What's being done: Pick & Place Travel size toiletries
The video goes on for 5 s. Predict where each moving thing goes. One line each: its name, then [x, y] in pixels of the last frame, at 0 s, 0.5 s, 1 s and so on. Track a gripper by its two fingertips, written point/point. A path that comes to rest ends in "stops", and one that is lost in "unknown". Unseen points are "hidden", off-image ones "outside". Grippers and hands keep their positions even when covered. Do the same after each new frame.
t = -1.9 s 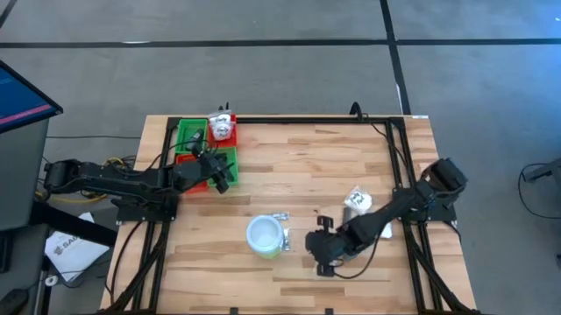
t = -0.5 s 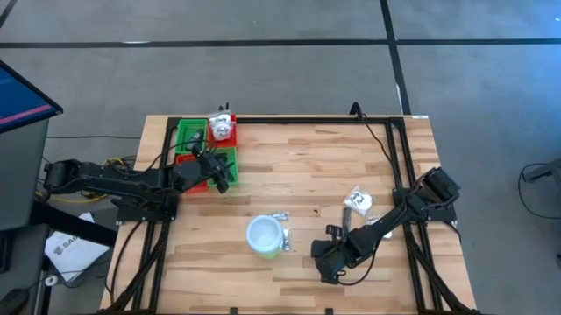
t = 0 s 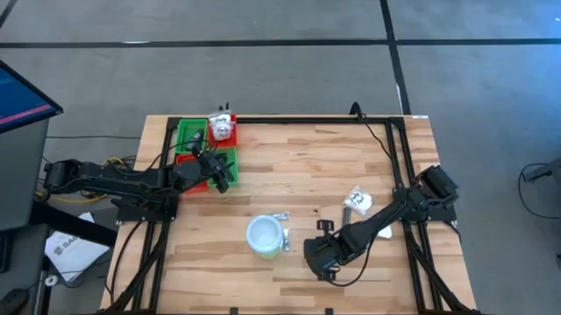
small silver packet: hidden hidden hidden [250, 171] [244, 166] [238, 161] [238, 160] [238, 160] [238, 160] hidden hidden
robot's left gripper: [227, 154]/[233, 162] [233, 157]/[238, 166] [236, 158]/[240, 167] [240, 161]/[243, 171] [242, 163]/[243, 174] [241, 159]/[243, 171] [252, 156]/[253, 167] [257, 158]/[258, 161] [258, 158]/[258, 159] [254, 154]/[254, 154] [227, 146]/[228, 147]
robot's right gripper: [314, 252]/[314, 250] [298, 224]/[298, 222] [280, 197]/[280, 194] [260, 176]/[260, 174] [243, 167]/[243, 164] [240, 161]/[240, 159] [240, 160]/[241, 158] [242, 162]/[242, 158] [242, 162]/[242, 157] [249, 159]/[250, 152] [260, 159]/[262, 148]

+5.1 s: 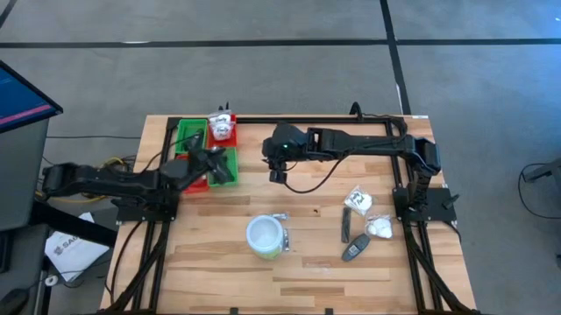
robot's left gripper: [223, 147]/[224, 147] [209, 155]/[210, 156] [198, 168]/[199, 168] [194, 172]/[196, 172] [195, 169]/[199, 171] [207, 168]/[211, 170] [208, 166]/[212, 168] [216, 163]/[219, 165] stops
robot's right gripper: [263, 159]/[265, 148] [284, 155]/[285, 148] [293, 156]/[294, 149] [298, 156]/[299, 149] [299, 155]/[301, 149] [311, 171]/[314, 165] [333, 200]/[336, 195] [348, 209]/[351, 204] [355, 210]/[359, 205] [359, 209]/[359, 208] [353, 203]/[353, 203]

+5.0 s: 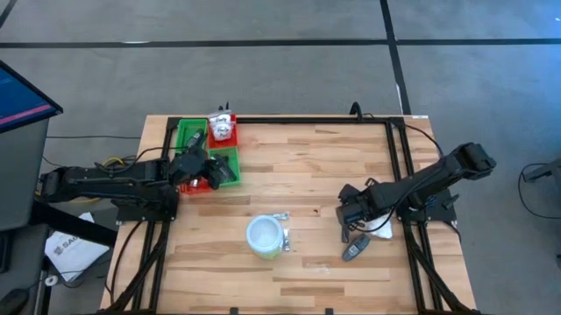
clear bag of white toiletries: hidden [330, 173] [295, 159] [270, 162] [261, 168] [260, 169] [258, 171] [257, 170] [255, 162] [240, 147] [226, 132]
robot's left gripper: [218, 161]/[221, 164] [226, 158]/[229, 161] [234, 156]/[236, 160] [244, 157]/[245, 162] [255, 158]/[255, 167] [254, 162]/[253, 170] [253, 167]/[253, 167] [253, 166]/[253, 166] [252, 156]/[252, 156] [230, 134]/[230, 134] [220, 130]/[220, 130]
robot's right gripper: [353, 203]/[353, 203] [335, 177]/[335, 177] [299, 163]/[299, 163] [277, 164]/[277, 164] [269, 171]/[269, 171] [269, 170]/[269, 170] [269, 171]/[269, 171] [271, 174]/[271, 168] [284, 172]/[285, 159] [291, 180]/[291, 169] [290, 183]/[290, 173]

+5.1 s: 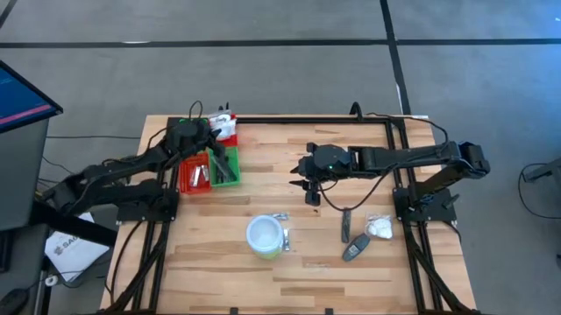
robot's left gripper: [219, 129]/[219, 129] [217, 132]/[217, 132] [219, 130]/[220, 130] [213, 130]/[217, 132] [211, 123]/[218, 127] [218, 129]/[225, 134] [235, 148]/[240, 155] [238, 153]/[242, 161] stops
robot's right gripper: [289, 182]/[290, 173] [290, 182]/[290, 174] [290, 182]/[290, 174] [289, 182]/[290, 174] [289, 182]/[290, 174] [298, 187]/[299, 179] [330, 211]/[333, 204] [351, 236]/[354, 228] [360, 248]/[359, 240] [355, 244]/[355, 232] [361, 251]/[357, 236]

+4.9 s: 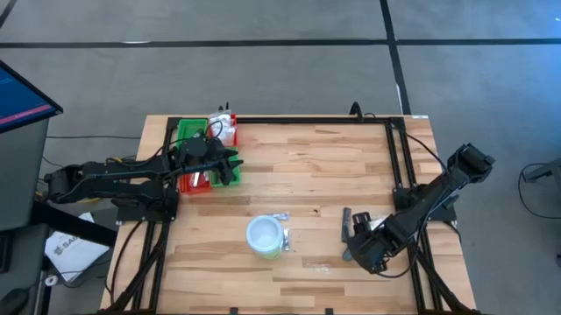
dark gray travel bottle: [356, 248] [355, 248] [352, 249] [346, 243] [337, 233] [321, 215] [298, 184] [283, 161] [280, 153] [275, 153] [270, 153]
robot's left gripper: [238, 153]/[242, 161] [238, 153]/[242, 160] [238, 152]/[242, 160] [238, 153]/[242, 160] [238, 153]/[242, 160] [238, 153]/[242, 160] [241, 149]/[245, 157] [249, 148]/[252, 158] [257, 145]/[259, 155] [264, 154]/[265, 165] [265, 156]/[265, 167]
robot's right gripper: [359, 253]/[355, 238] [363, 253]/[358, 238] [361, 253]/[356, 240] [359, 255]/[355, 244] [350, 246]/[347, 235] [329, 218]/[328, 207] [298, 188]/[298, 177] [282, 165]/[285, 153] [277, 161]/[280, 149] [266, 164]/[268, 152] [269, 159]/[272, 147]

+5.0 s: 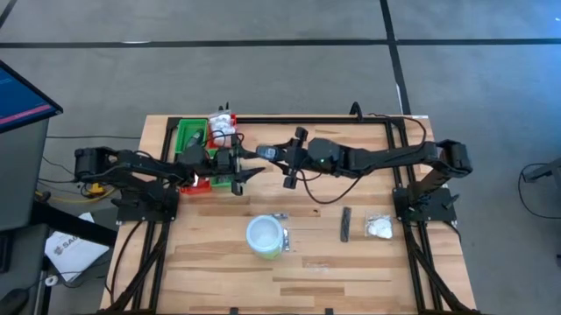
dark gray travel bottle: [270, 153] [268, 155] [267, 158] [264, 162] [264, 163] [264, 163] [260, 162] [254, 159] hidden hidden hidden
robot's left gripper: [265, 156]/[265, 167] [264, 152]/[265, 163] [264, 148]/[267, 163] [267, 151]/[269, 168] [273, 155]/[274, 169] [273, 157]/[274, 170] [273, 157]/[274, 169] [252, 144]/[256, 155] [223, 128]/[232, 135] [206, 122]/[216, 126] [193, 119]/[204, 122]
robot's right gripper: [269, 159]/[272, 147] [265, 162]/[268, 150] [264, 164]/[267, 152] [261, 169]/[263, 158] [261, 170]/[263, 159] [261, 171]/[263, 158] [263, 171]/[266, 158] [270, 165]/[273, 153] [270, 172]/[273, 159] stops

